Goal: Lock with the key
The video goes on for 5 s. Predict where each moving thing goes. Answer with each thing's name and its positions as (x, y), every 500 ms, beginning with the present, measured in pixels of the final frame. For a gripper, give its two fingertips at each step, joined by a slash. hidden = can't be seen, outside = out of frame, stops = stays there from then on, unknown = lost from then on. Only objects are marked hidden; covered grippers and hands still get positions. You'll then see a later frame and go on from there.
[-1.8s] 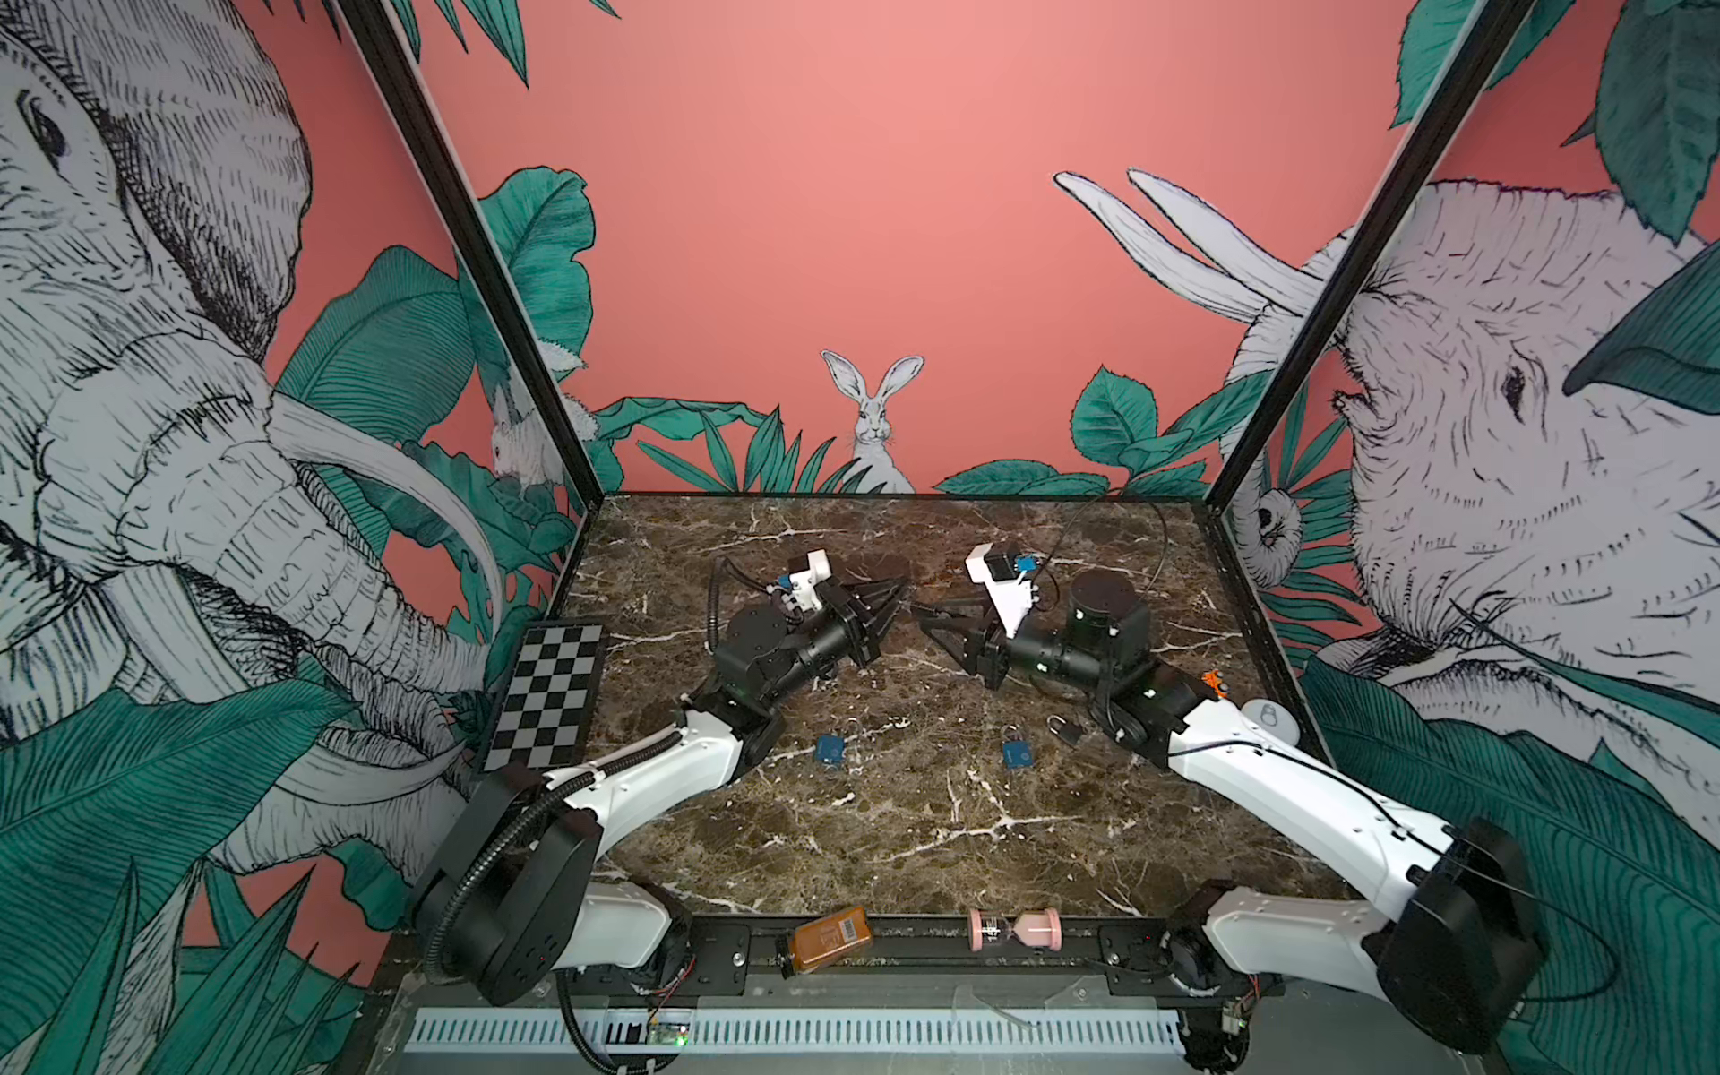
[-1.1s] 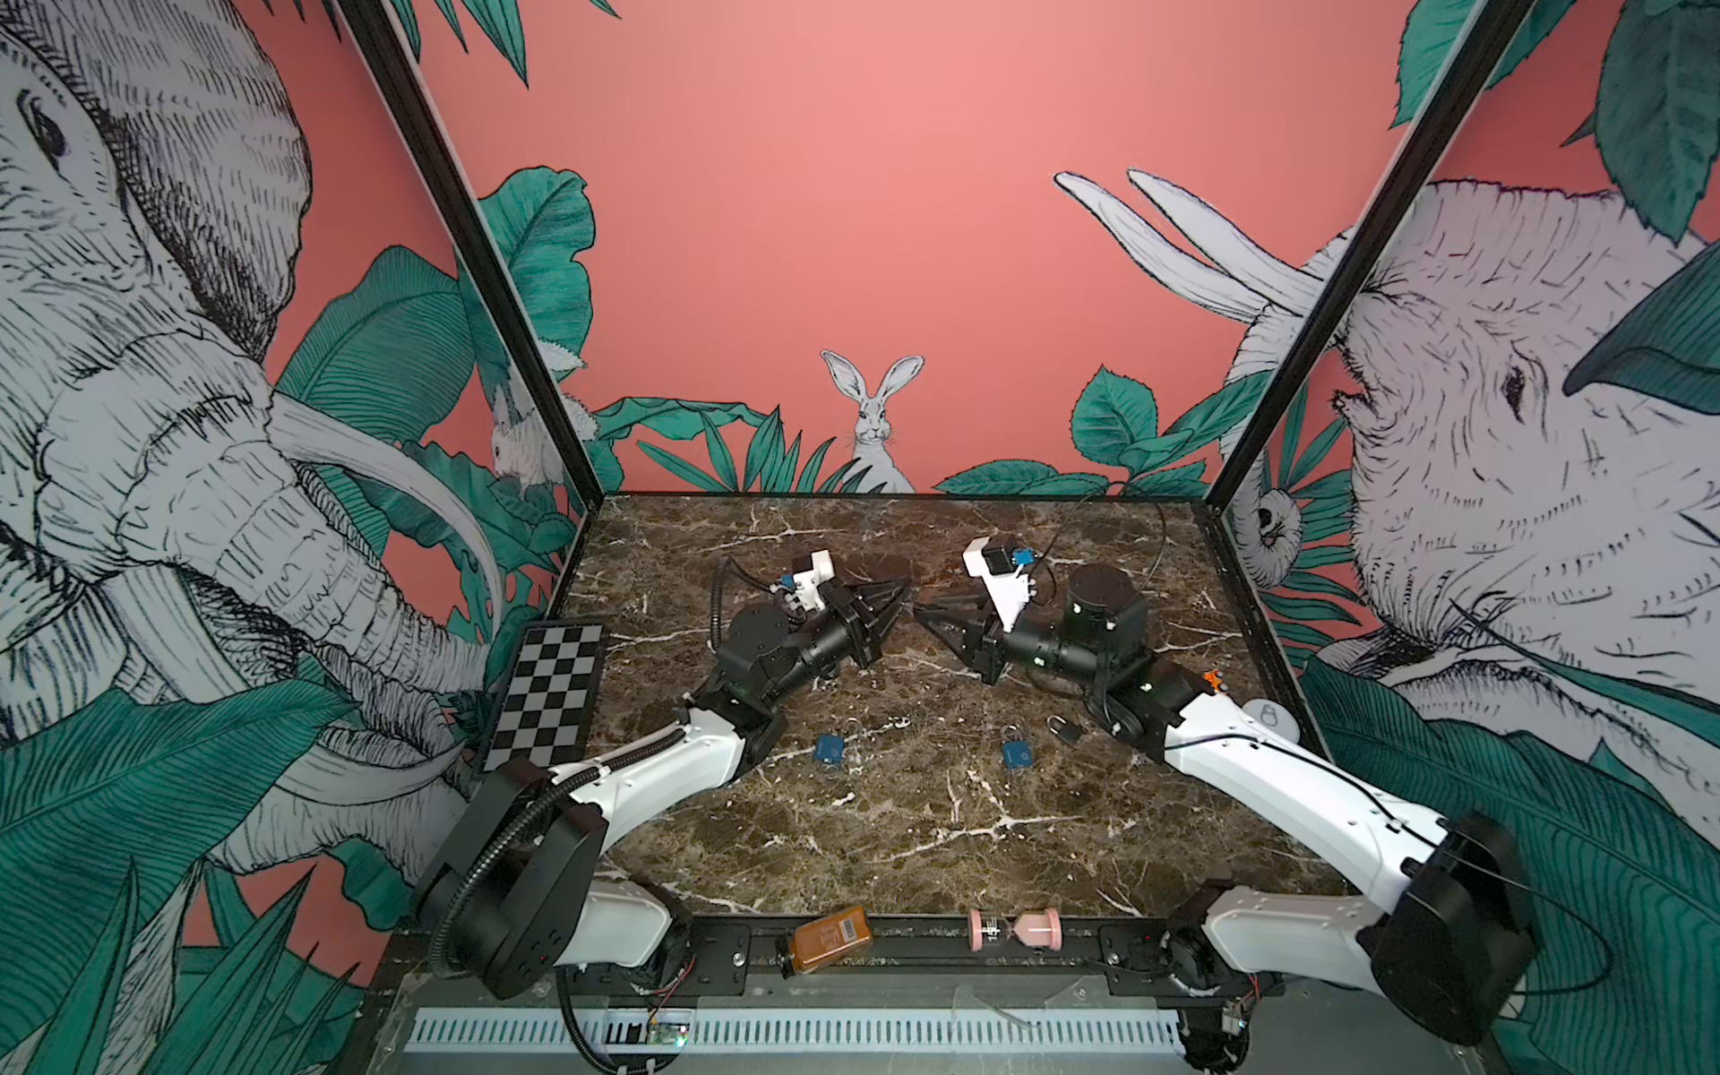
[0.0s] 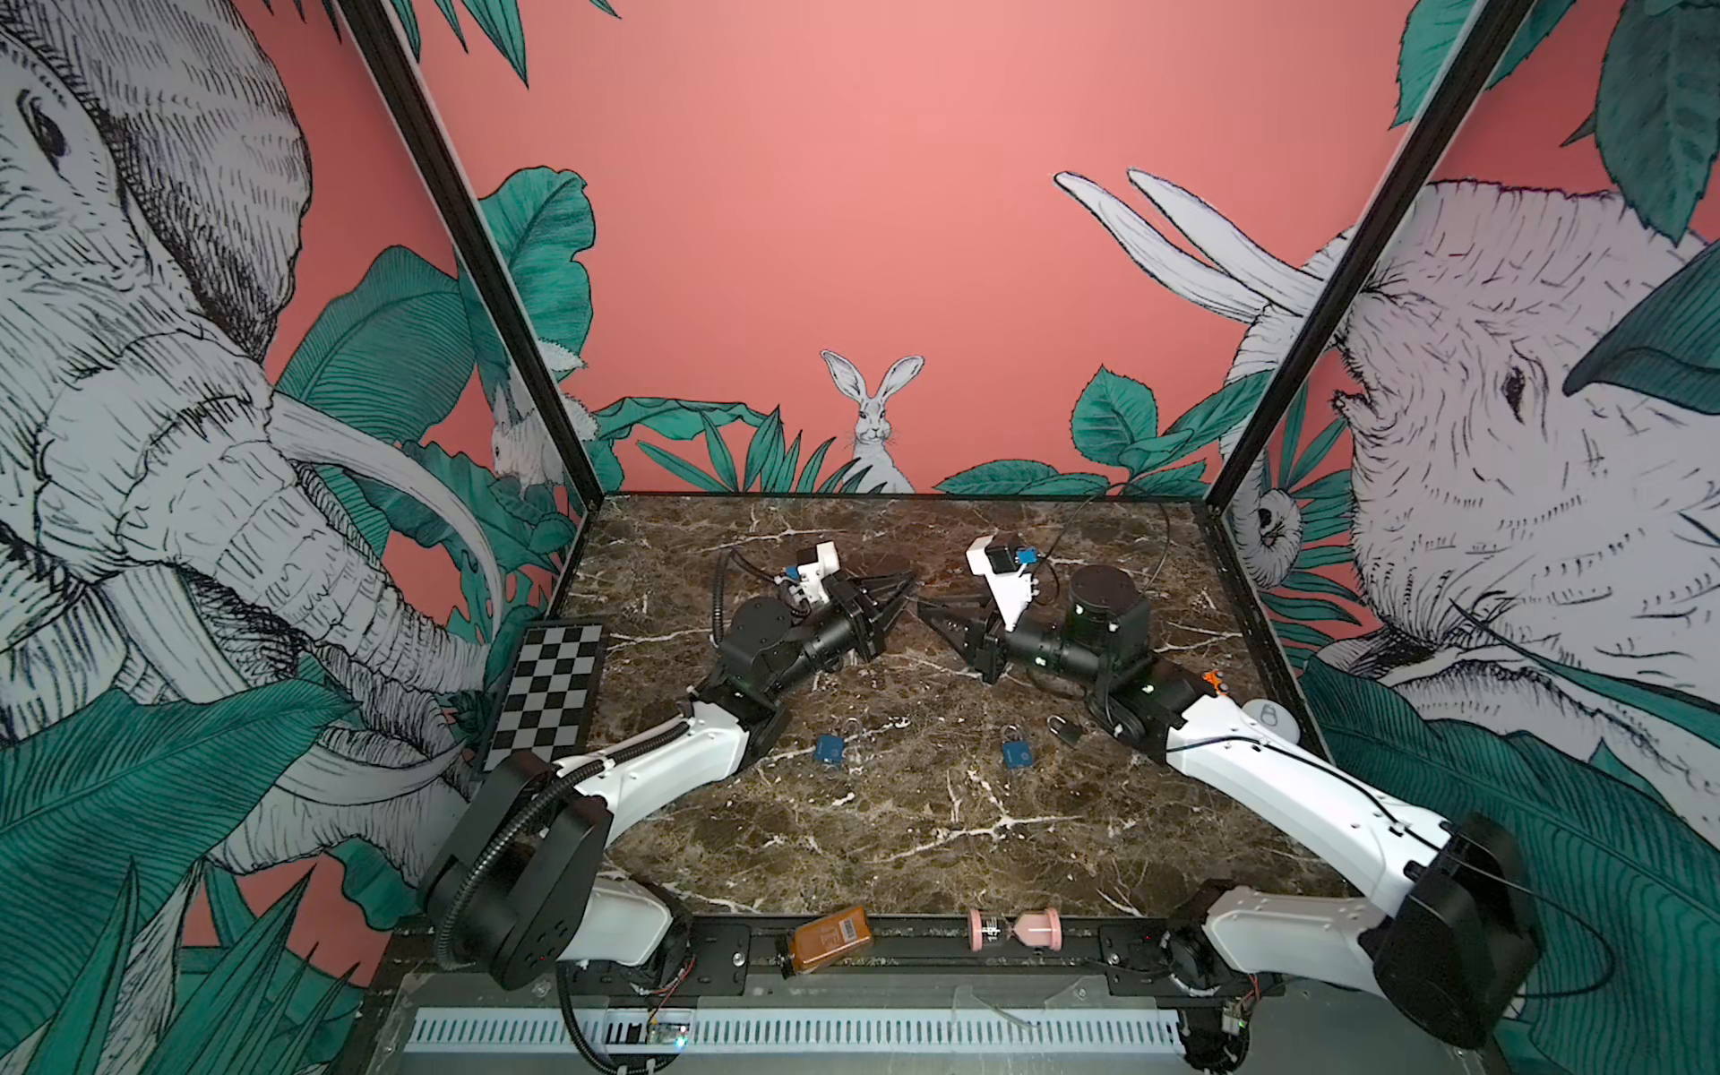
small dark padlock: (911, 578) (910, 583) (909, 589) (908, 594) (927, 623) (933, 626) (938, 629) (940, 629) stops
small silver key: (914, 597) (919, 606) (924, 616) (930, 626) (938, 626) (943, 626) (951, 629) (956, 629) stops
robot's left gripper: (912, 572)/(912, 571) (912, 575)/(912, 570) (863, 541)/(890, 537) (895, 576)/(909, 594) (930, 607)/(933, 624) (934, 617)/(935, 623) (935, 620)/(936, 623) (936, 622)/(937, 625) (938, 625)/(938, 626) stops
robot's right gripper: (922, 617)/(928, 607) (925, 615)/(928, 611) (949, 620)/(951, 620) (949, 633)/(950, 636) (943, 633)/(943, 635) (953, 630)/(953, 633) (959, 632)/(960, 634) (965, 631)/(965, 632) stops

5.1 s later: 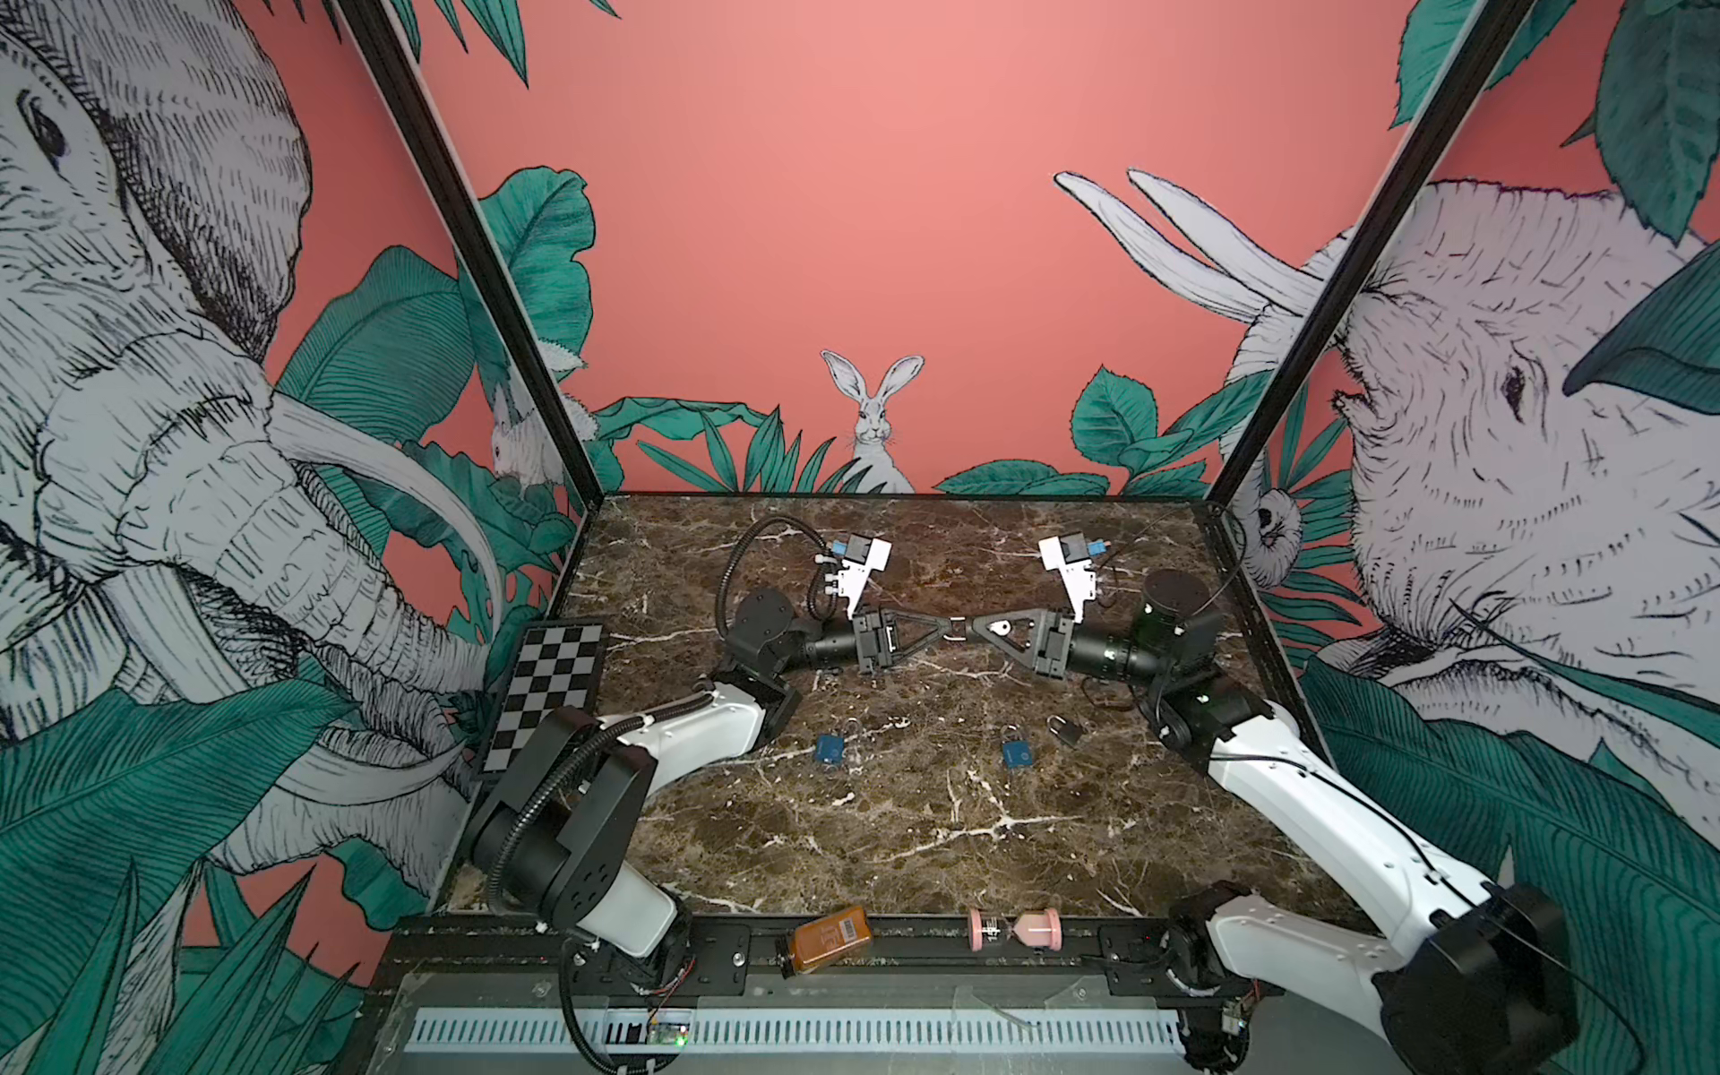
robot's right gripper: (973, 627)/(974, 626) (962, 615)/(963, 615) (962, 629)/(963, 628) (946, 616)/(947, 616) (957, 621)/(958, 621) (960, 640)/(963, 640) (961, 647)/(964, 648) (971, 647)/(974, 648) (1006, 628)/(1013, 629) (996, 628)/(999, 628) (990, 630)/(991, 630)

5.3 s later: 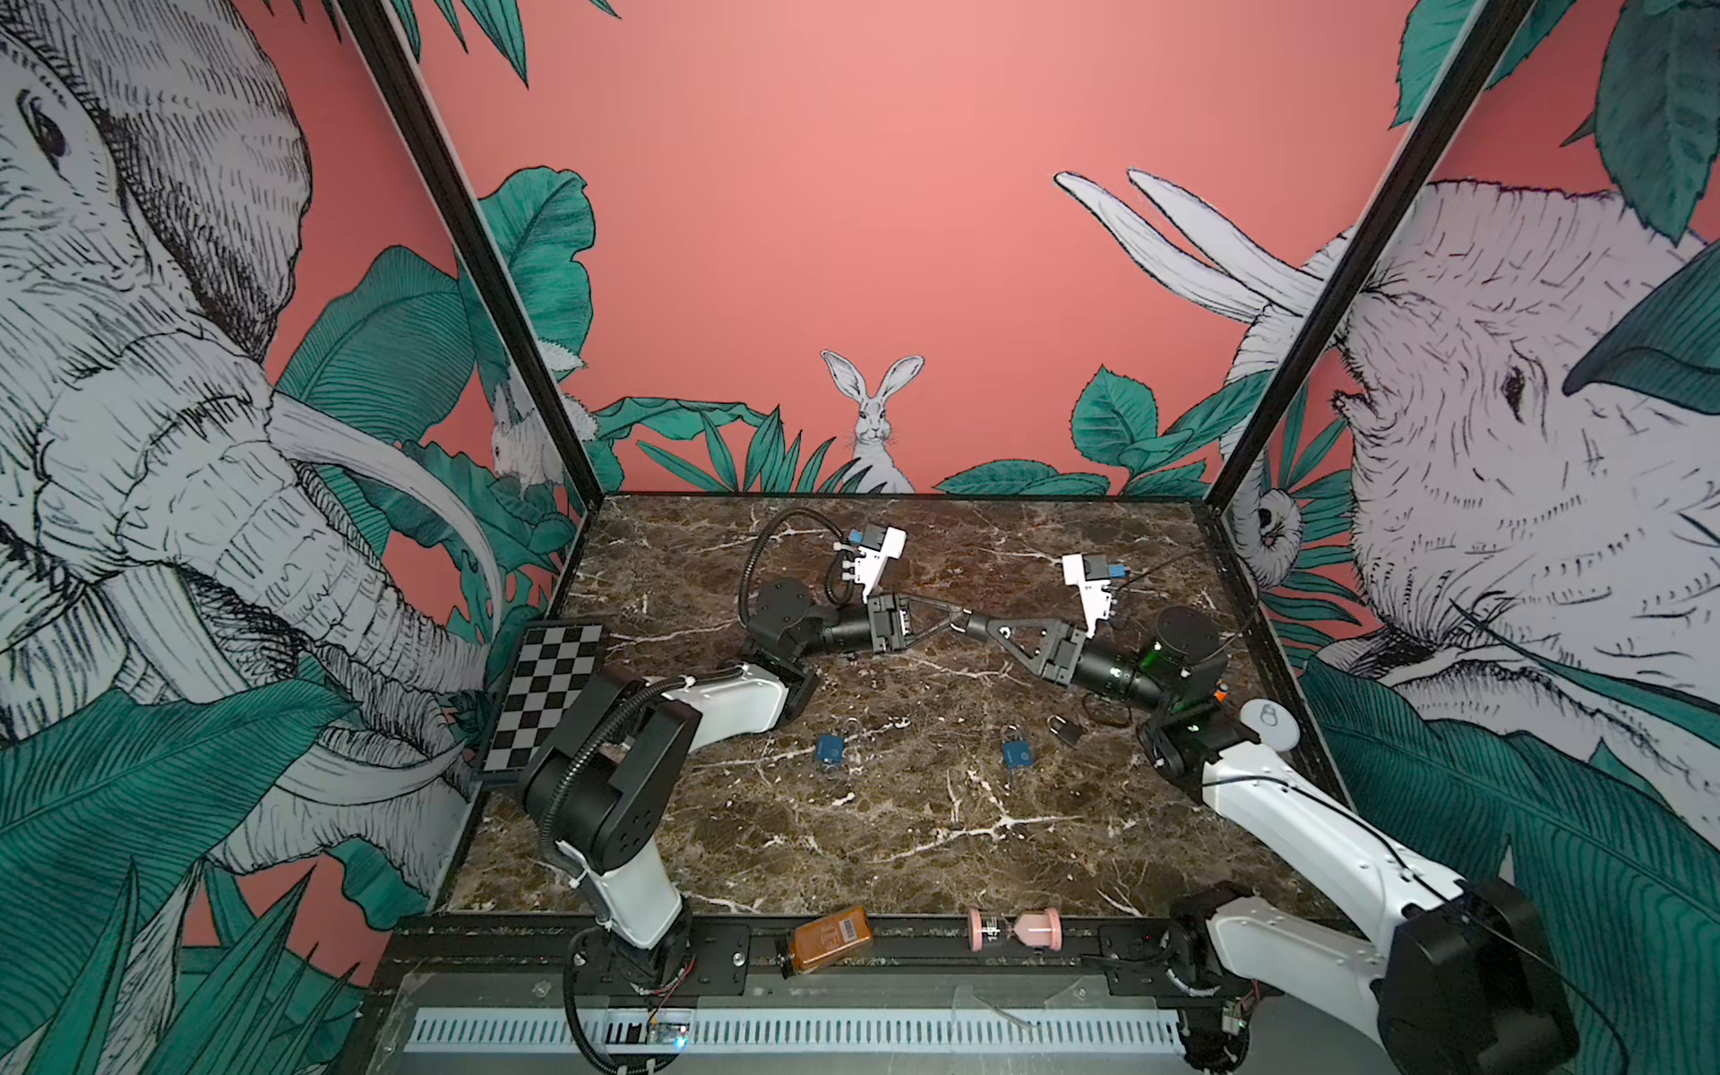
small dark padlock: (959, 621) (963, 623) (967, 624) (970, 626) (979, 631) (983, 627) (982, 626) (981, 626) (985, 628) (989, 630) (977, 684)
small silver key: (981, 626) (983, 627) (984, 628) (986, 629) (1000, 633) (1007, 634) (1008, 634) (1008, 634) (1018, 638) (1029, 643) (1033, 675)
robot's left gripper: (959, 610)/(959, 610) (961, 608)/(961, 608) (974, 623)/(975, 624) (978, 630)/(979, 631) (988, 635)/(988, 636) (989, 631)/(990, 632) (990, 629)/(991, 629) (990, 630)/(991, 631) (991, 628)/(992, 629) (975, 613)/(976, 614) (967, 668)/(969, 671)
robot's right gripper: (988, 629)/(989, 630) (982, 632)/(982, 632) (983, 634)/(983, 634) (985, 638)/(986, 638) (1003, 637)/(1005, 638) (1012, 638)/(1014, 639) (1013, 647)/(1014, 647) (1015, 641)/(1016, 641) (1016, 638)/(1016, 638) (1037, 640)/(1037, 640) (1048, 673)/(1048, 673)

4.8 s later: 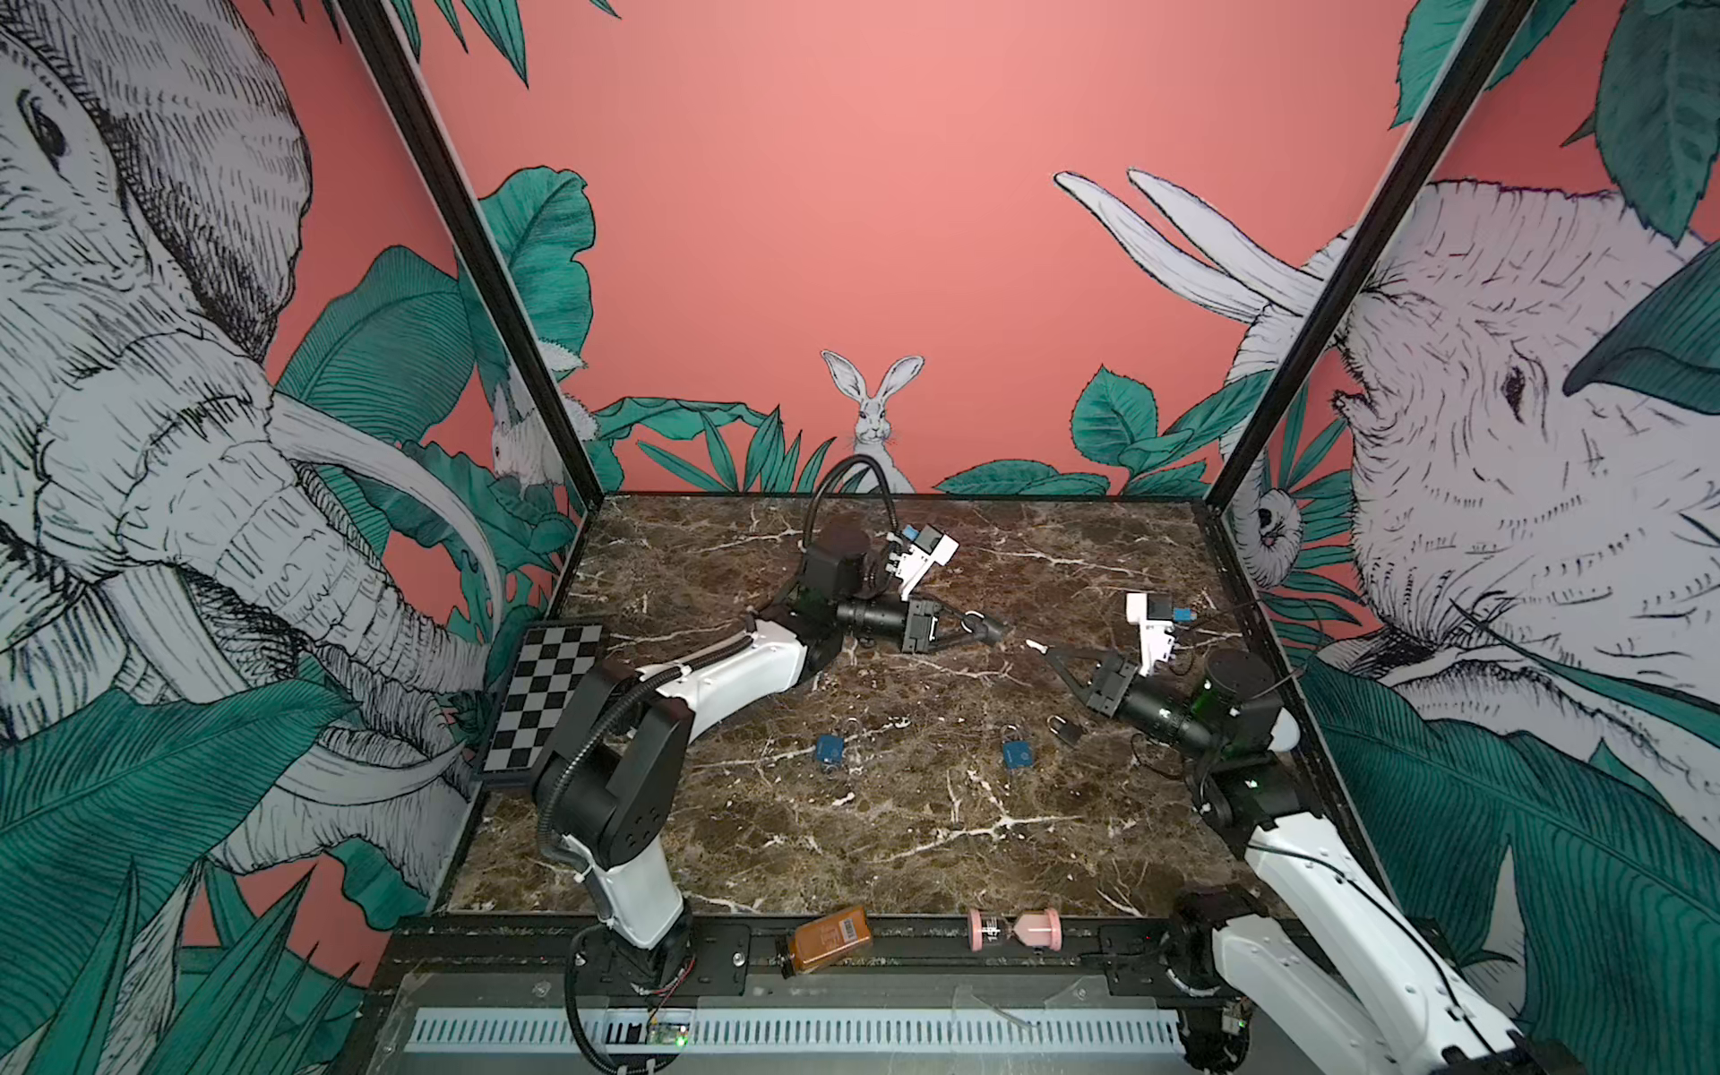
small dark padlock: (992, 632) (960, 739) (950, 755) stops
small silver key: (1035, 645) (1032, 704) hidden hidden hidden hidden hidden hidden hidden hidden hidden
robot's left gripper: (980, 629)/(981, 631) (950, 758)/(953, 761) (946, 756)/(949, 759) (939, 755)/(942, 758) (931, 733)/(941, 747) (920, 688)/(939, 711) (892, 610)/(934, 649) (805, 631)/(863, 641) (786, 693)/(839, 703) (806, 734)/(844, 747) (815, 741)/(839, 750)
robot's right gripper: (1046, 654)/(1046, 654) (1026, 721)/(1026, 721) (1008, 731)/(1008, 731) (981, 739)/(981, 739) (970, 743)/(970, 743) (960, 738)/(962, 740) (960, 731)/(973, 738) (961, 712)/(977, 713) (962, 732)/(980, 732) stops

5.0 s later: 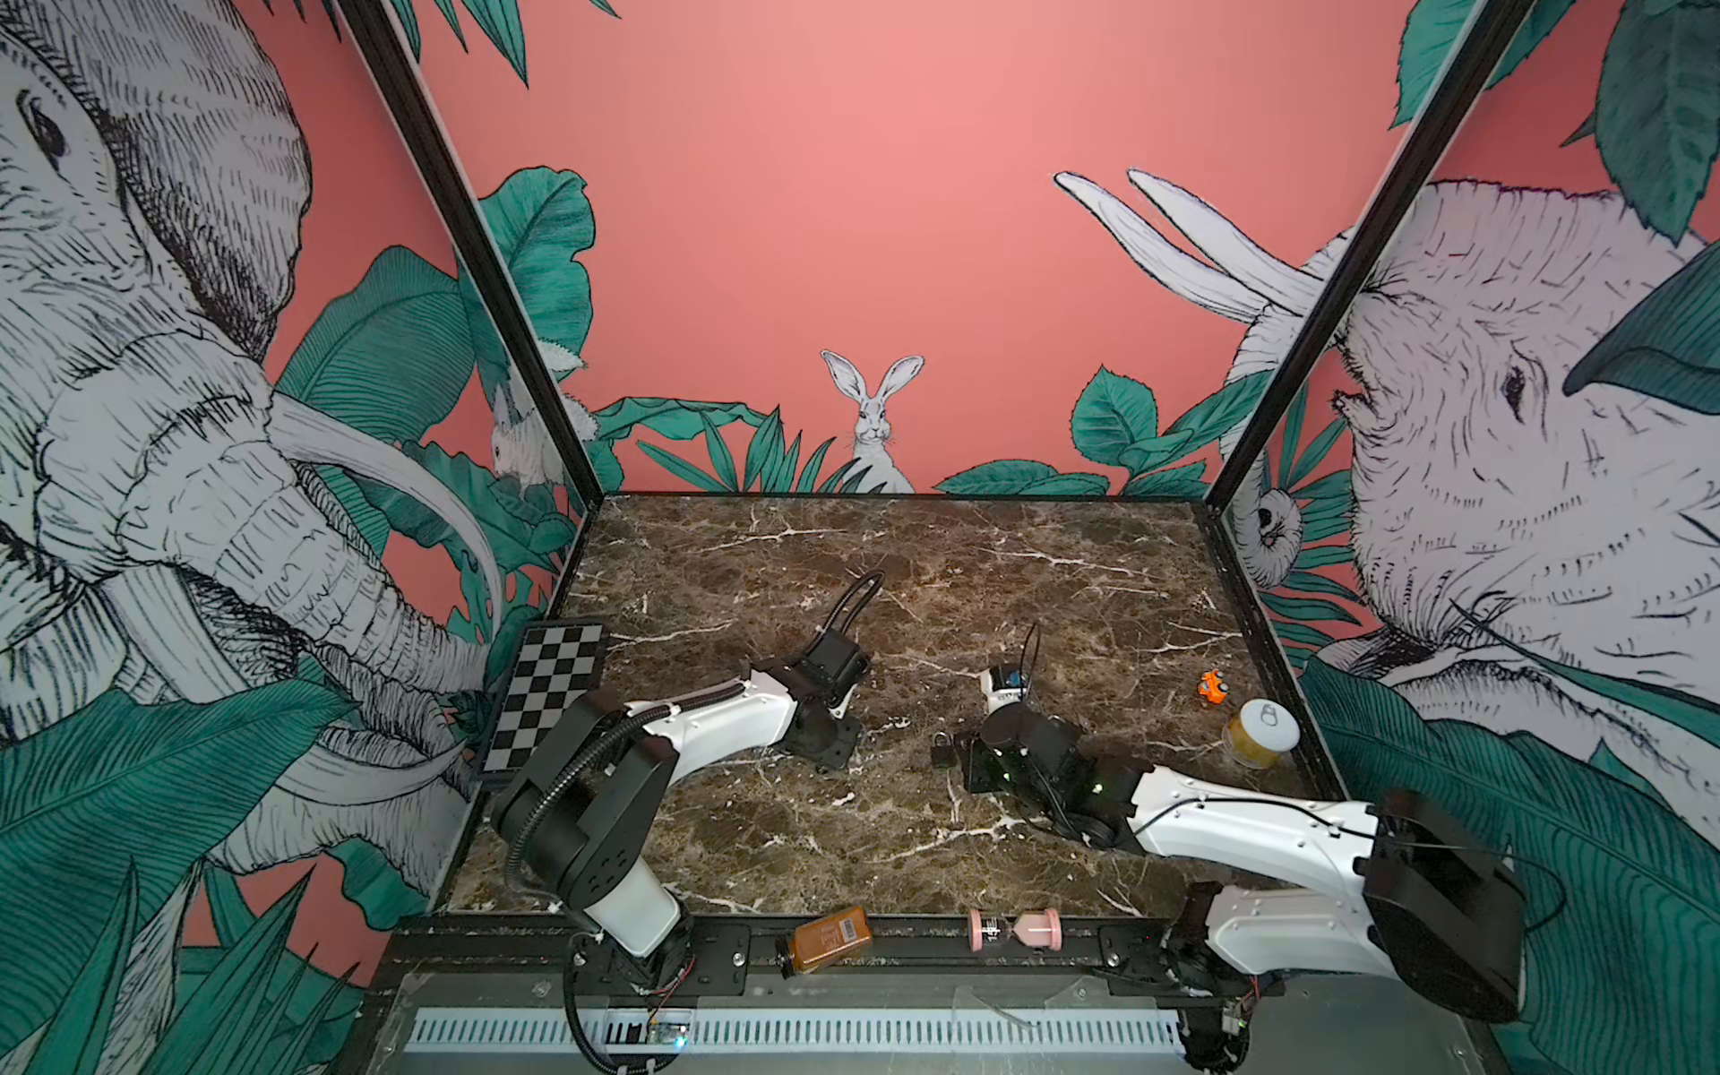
blue padlock: hidden hidden (860, 734) (892, 717) (925, 700) (940, 695) (944, 696) (967, 685) (989, 669) (989, 660) (989, 654)
small silver key: hidden hidden hidden hidden (970, 699) (967, 700) (970, 698) (994, 679) (1012, 659) stops
robot's left gripper: (815, 741)/(839, 750) (821, 745)/(844, 756) (831, 719)/(851, 732) (919, 661)/(933, 682) (931, 683)/(942, 706) (935, 687)/(946, 710) (936, 688)/(947, 711) (942, 666)/(968, 710) (961, 634)/(977, 668) (976, 646)/(983, 663) (981, 648)/(986, 661)
robot's right gripper: (954, 739)/(971, 738) (952, 738)/(969, 738) (947, 722)/(962, 720) (971, 698)/(985, 691) (977, 704)/(990, 698) (960, 700)/(969, 698) (972, 698)/(972, 698) (997, 681)/(997, 681) (1006, 661)/(1006, 662) stops

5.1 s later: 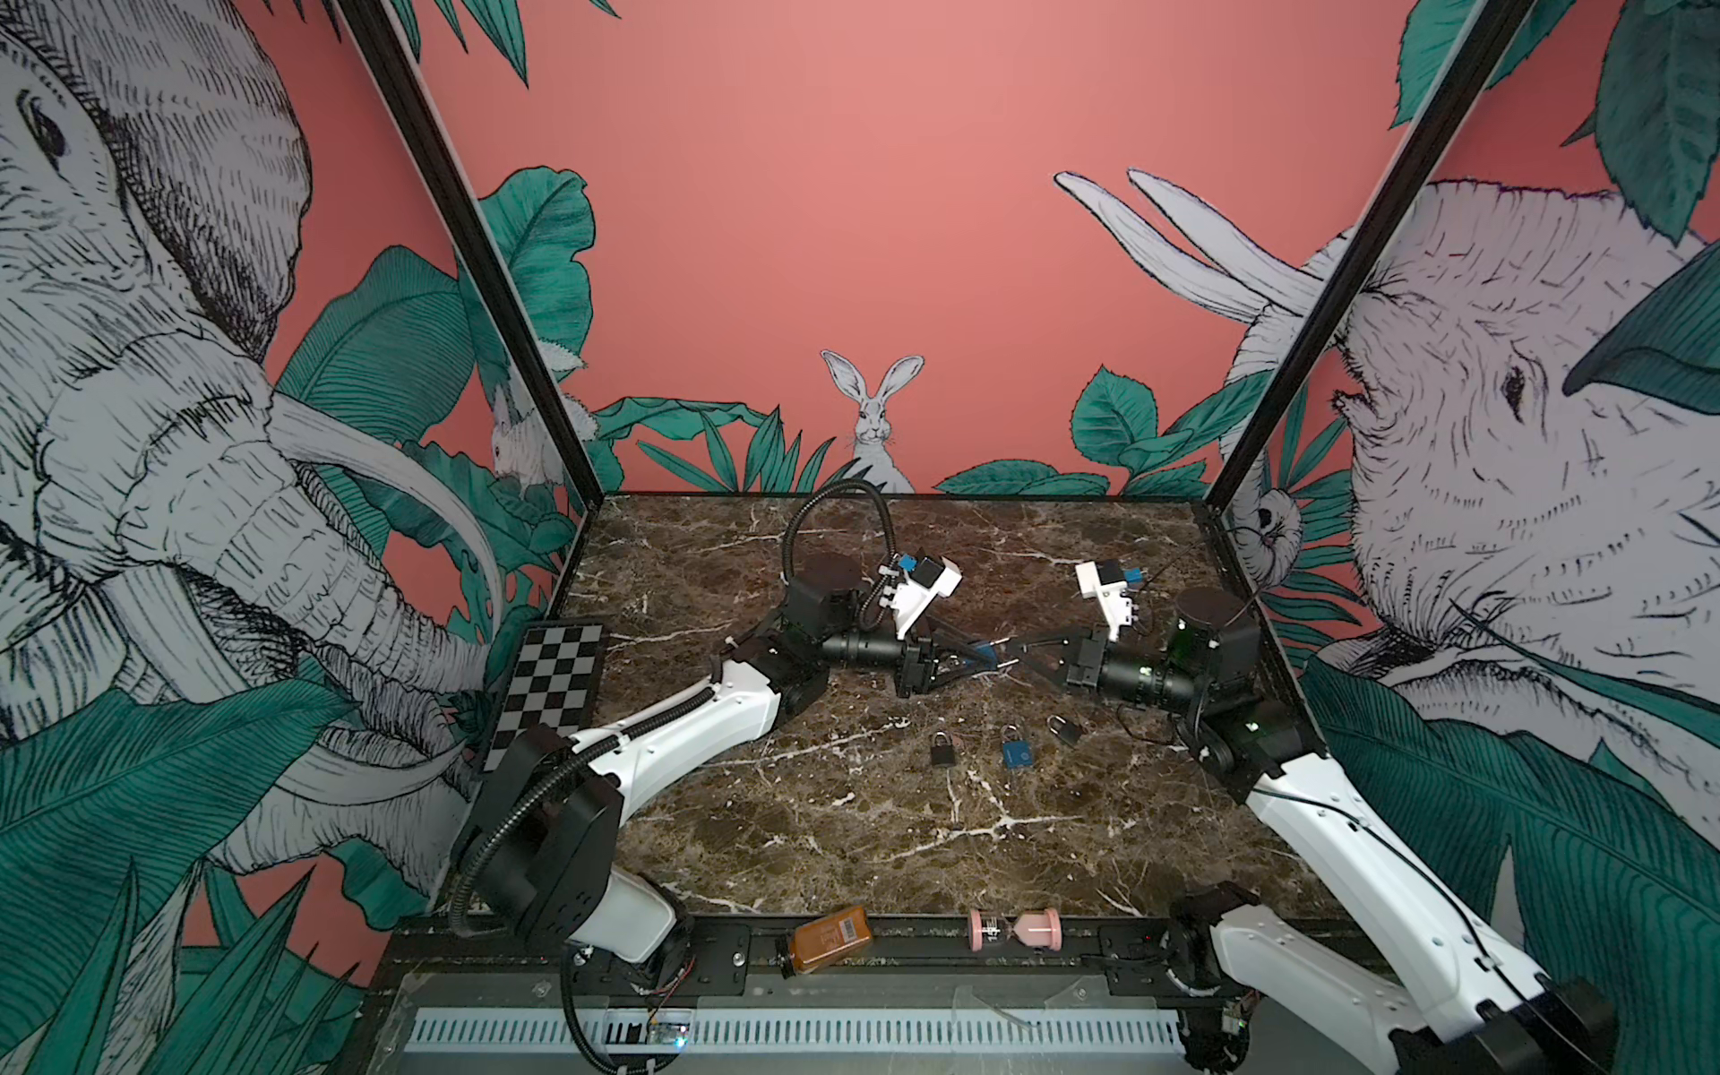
blue padlock: (989, 653) (992, 650) (1000, 666) (1005, 677) (1005, 677) (1005, 685) (1005, 688) (1002, 683) (990, 671) (996, 658) (1002, 653)
robot's left gripper: (981, 647)/(986, 662) (984, 655)/(985, 658) (988, 667)/(989, 672) (989, 675)/(989, 680) (989, 676)/(989, 681) (989, 680)/(988, 685) (989, 682)/(989, 687) (990, 685)/(990, 689) (981, 681)/(980, 685) (986, 650)/(988, 654) (995, 632)/(996, 636)
robot's right gripper: (1009, 647)/(1009, 647) (1012, 642)/(1012, 642) (1026, 657)/(1027, 657) (1031, 667)/(1031, 667) (1031, 668)/(1031, 668) (1032, 675)/(1032, 675) (1032, 678)/(1032, 678) (1018, 677)/(1018, 677) (991, 672)/(991, 672) (1006, 665)/(1019, 657) (1015, 662)/(1026, 654)

